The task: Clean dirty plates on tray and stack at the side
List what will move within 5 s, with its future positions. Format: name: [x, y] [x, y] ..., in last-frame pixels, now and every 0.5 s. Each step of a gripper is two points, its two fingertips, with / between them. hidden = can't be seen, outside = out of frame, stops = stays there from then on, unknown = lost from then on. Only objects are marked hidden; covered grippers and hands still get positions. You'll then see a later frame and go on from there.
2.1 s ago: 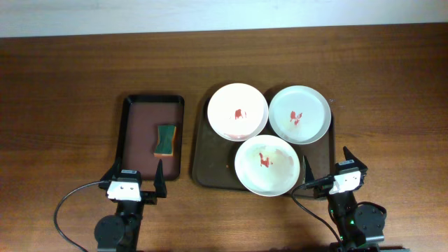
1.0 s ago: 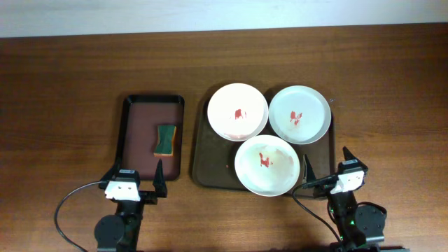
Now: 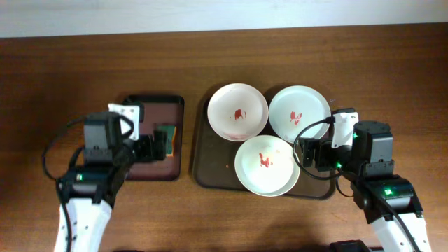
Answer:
green and orange sponge: [165, 140] [165, 141] [165, 142] [165, 142] [149, 106] [155, 109] [189, 133] [228, 127] [271, 163] [231, 153] [185, 141]
small black water tray: [150, 137] [150, 137] [150, 137] [150, 137] [150, 137] [150, 137] [154, 137] [162, 135] stops
robot's left gripper: [132, 138]/[166, 138] [157, 138]/[175, 138] [167, 143]/[167, 143] [167, 140]/[167, 140] [147, 96]/[147, 96] [146, 105]/[146, 105] [184, 130]/[184, 130] [226, 123]/[226, 123] [274, 158]/[274, 158] [214, 131]/[214, 131] [171, 133]/[182, 133]
robot's right gripper: [300, 140]/[334, 136] [300, 141]/[332, 137] [295, 157]/[310, 156] [294, 167]/[294, 167] stops

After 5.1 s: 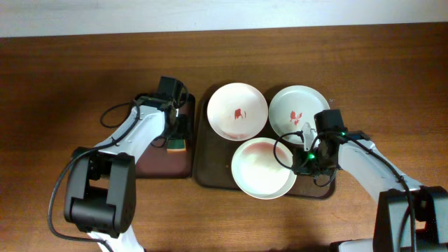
cream white plate: [264, 168] [264, 168] [264, 168] [273, 160] [284, 131] [304, 122] [349, 124] [372, 128] stops
pale pink plate: [237, 111] [237, 111] [237, 111] [237, 111] [237, 111] [237, 111] [237, 111] [237, 111] [234, 125] [236, 143] [237, 146]
robot's left gripper: [164, 133]/[186, 132] [164, 138]/[184, 137] [165, 144]/[182, 143] [155, 135]/[187, 132] [155, 134]/[187, 131] [155, 134]/[187, 131] [155, 134]/[188, 131] [155, 134]/[188, 131] [155, 135]/[188, 132] [157, 133]/[186, 130] [174, 139]/[174, 139]
robot's right gripper: [293, 169]/[293, 169] [293, 170]/[294, 170] [293, 170]/[294, 170] [304, 158]/[304, 158] [308, 127]/[308, 127] [308, 124]/[309, 124] [401, 151]/[401, 151] [341, 122]/[353, 130] [255, 132]/[265, 134] [266, 148]/[266, 148] [266, 149]/[267, 149]

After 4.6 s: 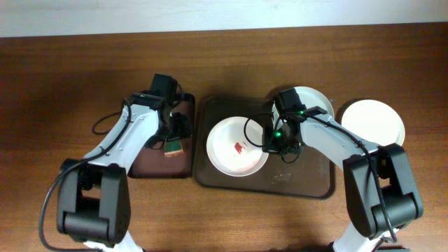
green and orange sponge: [173, 141] [173, 141] [168, 123] [159, 96] [157, 90] [164, 116] [182, 127] [207, 124] [230, 131] [237, 146] [195, 141]
robot's left gripper: [159, 140]/[185, 133] [173, 140]/[174, 140] [170, 124]/[170, 124] [162, 99]/[162, 99] [160, 96]/[160, 96] [160, 101]/[160, 101] [164, 126]/[164, 126] [163, 138]/[163, 138] [248, 133]/[248, 133] [231, 146]/[231, 146] [172, 125]/[172, 125]

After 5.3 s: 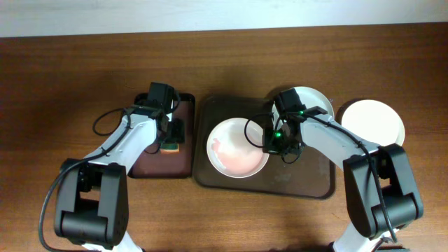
pale pink plate: [238, 148] [238, 148] [244, 143] [251, 130] [280, 120] [365, 113] [375, 124] stops
pale green plate: [302, 116] [302, 116] [302, 116] [302, 116] [302, 116] [302, 116] [302, 116] [289, 121] [264, 131] [255, 134] [255, 134]
robot's left gripper: [159, 137]/[180, 136] [168, 132]/[175, 131] [158, 142]/[175, 141] [152, 142]/[182, 140] stops
robot's right gripper: [267, 150]/[267, 150] [267, 150]/[267, 150] [267, 150]/[267, 150] [285, 125]/[285, 125] [274, 115]/[275, 115] [385, 126]/[385, 126] [370, 119]/[386, 145] [315, 135]/[329, 142] [296, 141]/[297, 141] [280, 123]/[290, 123] [284, 138]/[284, 138]

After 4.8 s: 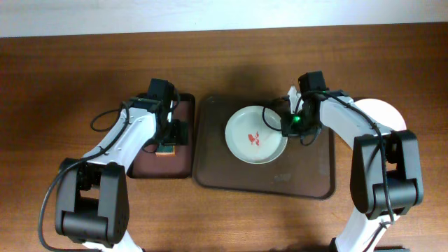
green and orange sponge: [166, 141] [166, 141] [168, 141] [168, 130] [165, 106] [164, 94] [165, 109] [185, 135] [236, 140] [204, 126] [182, 134]
pale green plate: [256, 134] [253, 134] [253, 134] [253, 134] [253, 134] [253, 134] [252, 134] [240, 140] [233, 145] stops
robot's left gripper: [153, 142]/[184, 140] [158, 138]/[180, 136] [159, 136]/[180, 134] [169, 140]/[169, 140] [163, 99]/[163, 99] [161, 94]/[161, 94] [161, 94]/[161, 94] [187, 124]/[187, 124] [242, 143]/[242, 143] [189, 120]/[189, 120] [162, 138]/[184, 137]
robot's right gripper: [283, 132]/[284, 132] [281, 139]/[281, 139] [281, 139]/[281, 139] [281, 140]/[281, 140] [281, 140]/[281, 140] [281, 140]/[281, 140] [281, 140]/[281, 140] [264, 146]/[264, 146] stops

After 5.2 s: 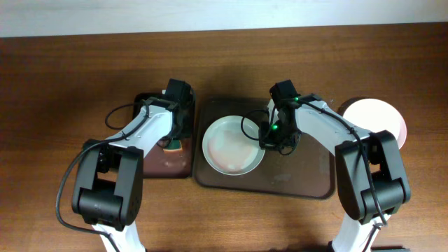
pale green plate: [233, 145] [233, 145] [233, 145] [233, 145] [241, 139] [273, 114] [271, 101] [320, 108] [374, 119] [374, 122] [373, 125]
robot's left gripper: [175, 133]/[175, 133] [175, 142]/[175, 142] [178, 129]/[178, 129] [168, 139]/[185, 140] [160, 139]/[188, 139] [158, 138]/[190, 138] [159, 137]/[190, 137] [159, 137]/[190, 137] [159, 137]/[190, 137] [144, 139]/[176, 133] [127, 155]/[164, 150]
robot's right gripper: [262, 148]/[262, 148] [262, 148]/[262, 148] [262, 148]/[263, 148] [262, 148]/[263, 148] [267, 146]/[267, 146] [307, 114]/[307, 114] [297, 104]/[297, 104] [337, 107]/[337, 107] [399, 133]/[410, 147] [296, 127]/[326, 132] [319, 142]/[356, 143]

